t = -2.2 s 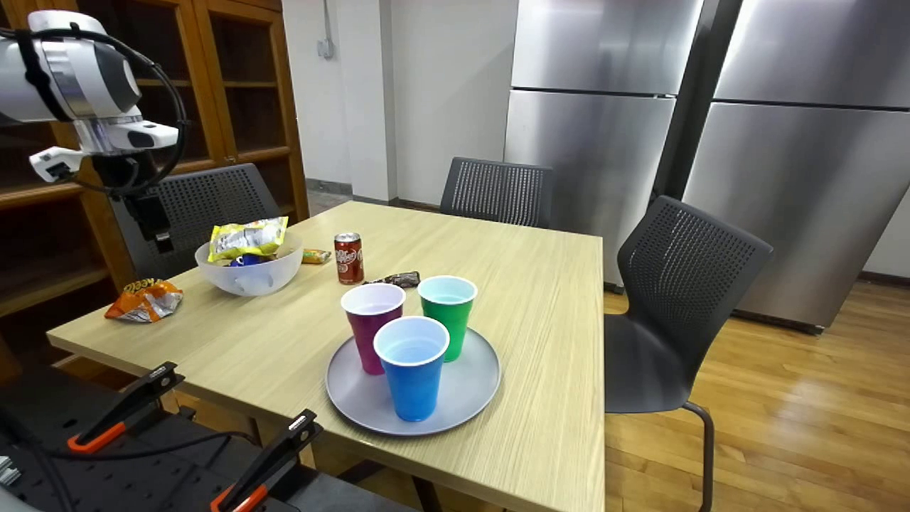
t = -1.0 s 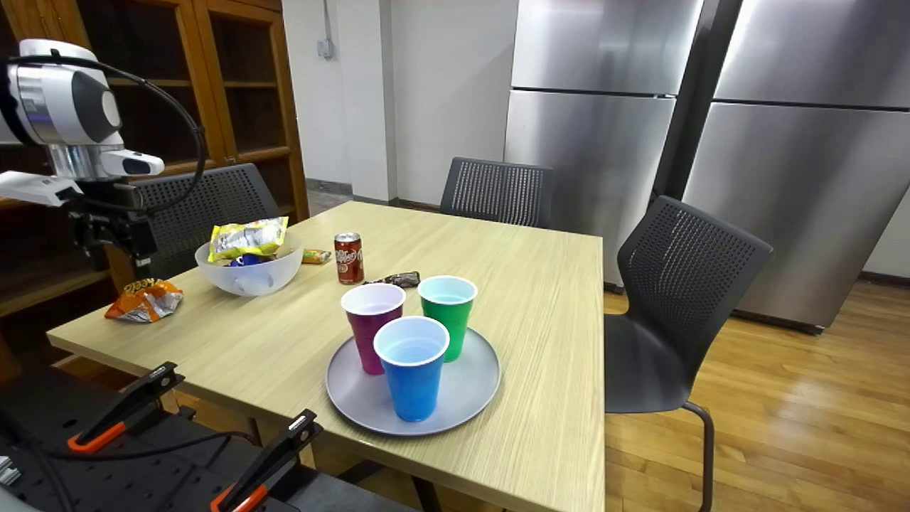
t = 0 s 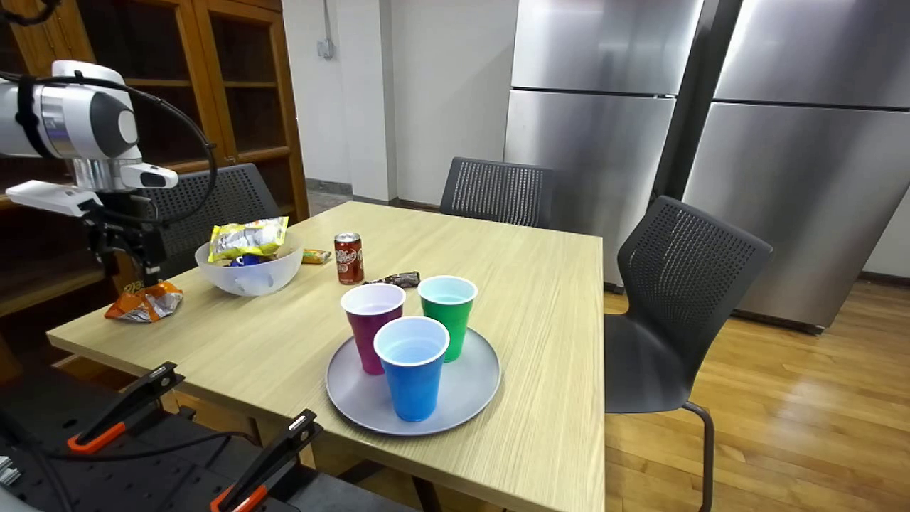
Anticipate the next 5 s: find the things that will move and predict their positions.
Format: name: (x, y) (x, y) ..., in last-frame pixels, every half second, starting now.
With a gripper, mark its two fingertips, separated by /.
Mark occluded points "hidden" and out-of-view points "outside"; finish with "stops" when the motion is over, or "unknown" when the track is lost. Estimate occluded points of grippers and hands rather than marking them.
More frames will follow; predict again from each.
orange snack bag: (145, 300) (143, 300) (137, 299) (138, 295) (138, 285) (142, 271) (152, 249) (170, 234) (192, 229) (212, 231) (231, 236)
gripper: (152, 282)/(114, 274) (153, 284)/(116, 275) (146, 286)/(131, 282) (140, 285)/(140, 285) (139, 280)/(138, 280) (138, 259)/(138, 259) (146, 235)/(145, 235) (166, 221)/(166, 220) (187, 214)/(187, 214) (207, 218)/(206, 218) (224, 221)/(224, 221)

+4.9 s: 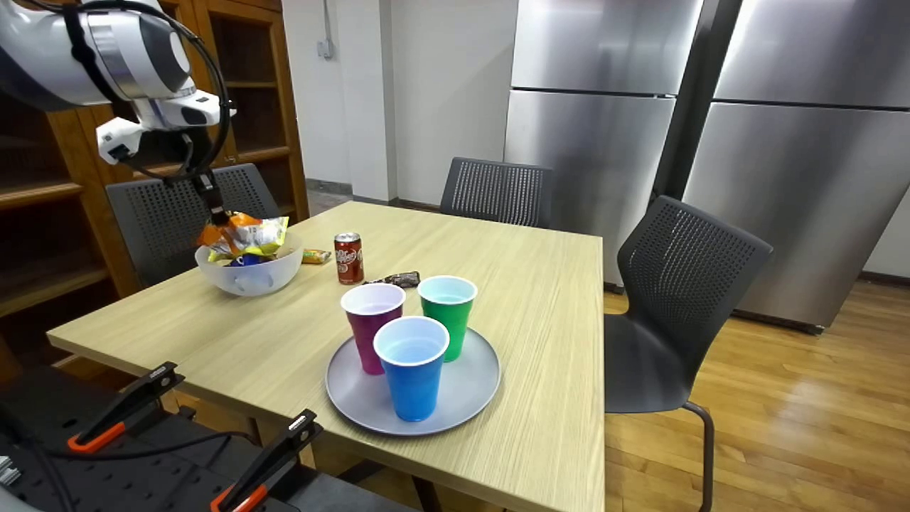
orange snack bag: (229, 235) (241, 242) (248, 247) (251, 248) stops
gripper: (222, 221)/(222, 221) (235, 227)/(235, 227) (242, 239)/(242, 239) (247, 237)/(246, 237) (251, 237)/(251, 237) (256, 241)/(256, 241) (258, 243)/(257, 243) (258, 244)/(256, 236) (255, 239)/(250, 224) (252, 228)/(247, 212) (246, 212)/(241, 196)

